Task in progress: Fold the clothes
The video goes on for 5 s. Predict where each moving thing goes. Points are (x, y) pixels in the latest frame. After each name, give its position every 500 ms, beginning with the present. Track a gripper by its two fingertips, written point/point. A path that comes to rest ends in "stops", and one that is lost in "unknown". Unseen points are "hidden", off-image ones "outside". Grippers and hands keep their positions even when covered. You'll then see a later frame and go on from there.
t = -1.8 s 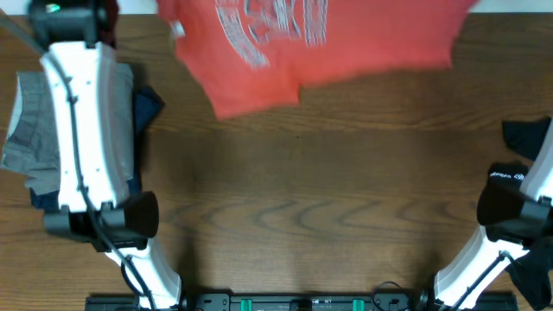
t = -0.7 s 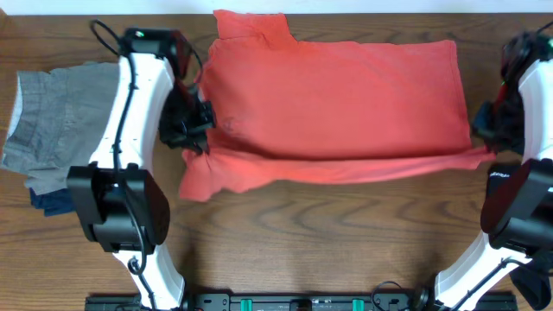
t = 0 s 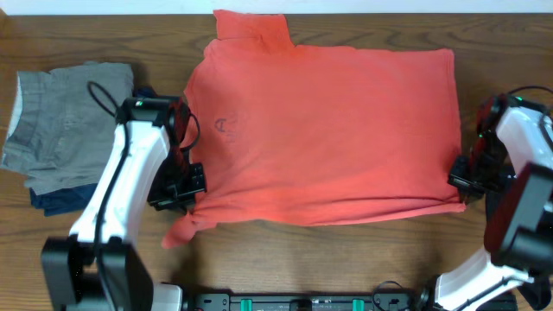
red t-shirt: (318, 131) (313, 136) (315, 127) (315, 119) (315, 116) stops
robot's left gripper: (189, 212)/(190, 212) (184, 211)/(185, 211) (189, 184)/(190, 183) (194, 160)/(195, 160) (196, 136)/(197, 136) (202, 129)/(203, 129) (200, 116)/(203, 115) (196, 116)/(198, 116) (192, 144)/(195, 144) (182, 161)/(206, 155) (174, 164)/(202, 157)
robot's right gripper: (466, 203)/(466, 203) (490, 195)/(490, 195) (490, 173)/(490, 173) (488, 156)/(488, 156) (473, 141)/(473, 141) (474, 133)/(474, 133) (474, 132)/(474, 132) (468, 121)/(468, 122) (453, 139)/(464, 144) (460, 164)/(477, 173) (450, 174)/(467, 183)

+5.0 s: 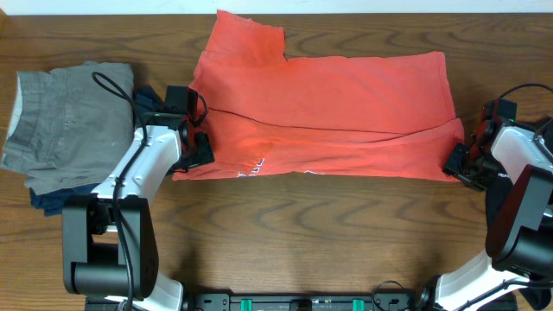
red t-shirt: (315, 112) (315, 112) (315, 112) (314, 113) (314, 141) (314, 155) stops
robot's left gripper: (174, 164)/(202, 157) (171, 164)/(202, 155) (164, 165)/(192, 155) (181, 179)/(182, 179) (175, 208)/(176, 208) (172, 222)/(174, 221) (156, 214)/(187, 201) (176, 123)/(206, 113) (189, 82)/(217, 75) (194, 80)/(220, 75) (212, 83)/(220, 81)
robot's right gripper: (450, 174)/(467, 183) (453, 175)/(461, 180) (456, 177)/(456, 177) (456, 178)/(456, 178) (460, 207)/(460, 207) (460, 211)/(471, 219) (463, 167)/(501, 195) (446, 154)/(484, 175) (438, 153)/(474, 173) stops

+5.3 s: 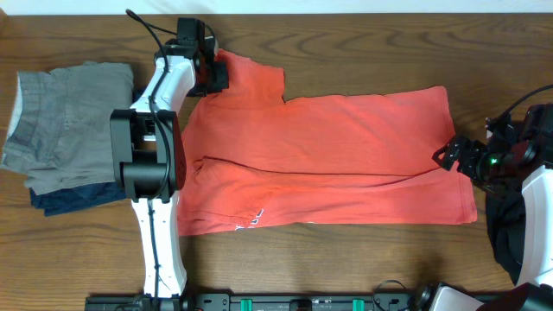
red t-shirt: (314, 155) (315, 157) (315, 158) (315, 158) (315, 158) (315, 158) (315, 158) (315, 158) (317, 164) (319, 175) (321, 183)
robot's left gripper: (219, 85)/(220, 85) (217, 92)/(218, 91) (215, 88)/(215, 88) (216, 92)/(216, 92) (215, 94)/(216, 94) (215, 95)/(216, 95) (215, 97)/(216, 96) (215, 97)/(216, 97) (209, 105)/(210, 105) (198, 121)/(199, 120) (194, 141)/(195, 141)
robot's right gripper: (436, 155)/(472, 176) (438, 160)/(474, 181) (437, 94)/(476, 108) (420, 77)/(454, 88) (420, 81)/(452, 93) (429, 86)/(443, 92) (434, 89)/(446, 95) (439, 92)/(442, 94) (458, 104)/(458, 104) (466, 124)/(466, 124) (480, 132)/(480, 132)

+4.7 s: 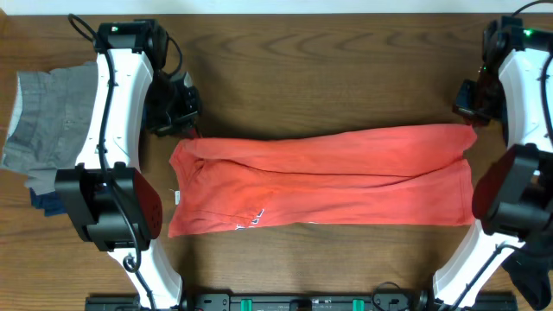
red t-shirt: (321, 181) (321, 184) (321, 192) (320, 194) (320, 194) (320, 194) (320, 194) (321, 194) (325, 194) (333, 191) (306, 192)
robot's left gripper: (197, 137)/(198, 137) (191, 146)/(192, 146) (187, 161)/(188, 161) (189, 186)/(190, 185) (187, 187)/(191, 186) (186, 185)/(193, 183) (184, 180)/(197, 177) (184, 179)/(197, 176) (184, 177)/(198, 174) (185, 173)/(198, 170) (185, 172)/(198, 168)
robot's right gripper: (472, 125)/(472, 125) (484, 136)/(484, 136) (484, 161)/(484, 161) (483, 176)/(484, 176) (478, 175)/(491, 179) (468, 182)/(483, 188) (451, 184)/(481, 198) (453, 193)/(465, 198) (473, 183)/(473, 183) (457, 167)/(458, 167) (392, 166)/(392, 166)

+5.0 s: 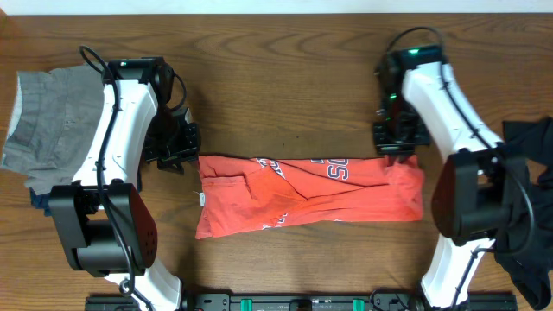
robot's right gripper: (392, 166)/(392, 166) (369, 171)/(369, 171) (354, 176)/(372, 174) (367, 177)/(385, 174) (367, 196)/(388, 192) (341, 205)/(347, 205) (339, 191)/(349, 190) (329, 178)/(347, 176) (340, 182)/(340, 182) (334, 167)/(334, 167) (333, 176)/(339, 175)

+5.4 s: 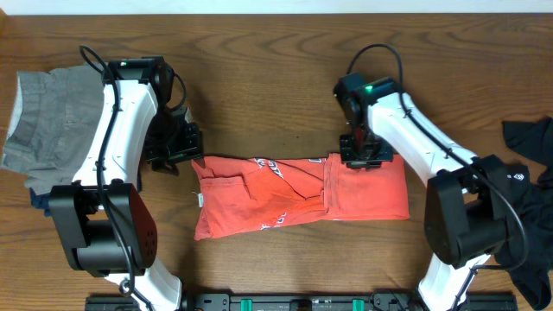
red t-shirt: (299, 192) (299, 192) (299, 192) (301, 192) (284, 188) (275, 183) (293, 186) (303, 189) (309, 189) (307, 187) (301, 185)
robot's left gripper: (179, 172)/(204, 166) (182, 181)/(213, 173) (197, 202)/(226, 194) (215, 200)/(233, 193) (205, 190)/(207, 190) (199, 160)/(200, 160) (278, 163)/(279, 163) (307, 168)/(308, 168) (318, 157)/(319, 157) (295, 161)/(297, 161) (268, 145)/(269, 145)
robot's right gripper: (361, 169)/(367, 169) (403, 157)/(448, 170) (409, 156)/(455, 170) (409, 156)/(455, 170) (411, 157)/(457, 170) (421, 157)/(467, 171) (422, 158)/(469, 171) (421, 159)/(468, 172) (408, 177)/(408, 177) (376, 195)/(376, 195) (375, 193)/(375, 193)

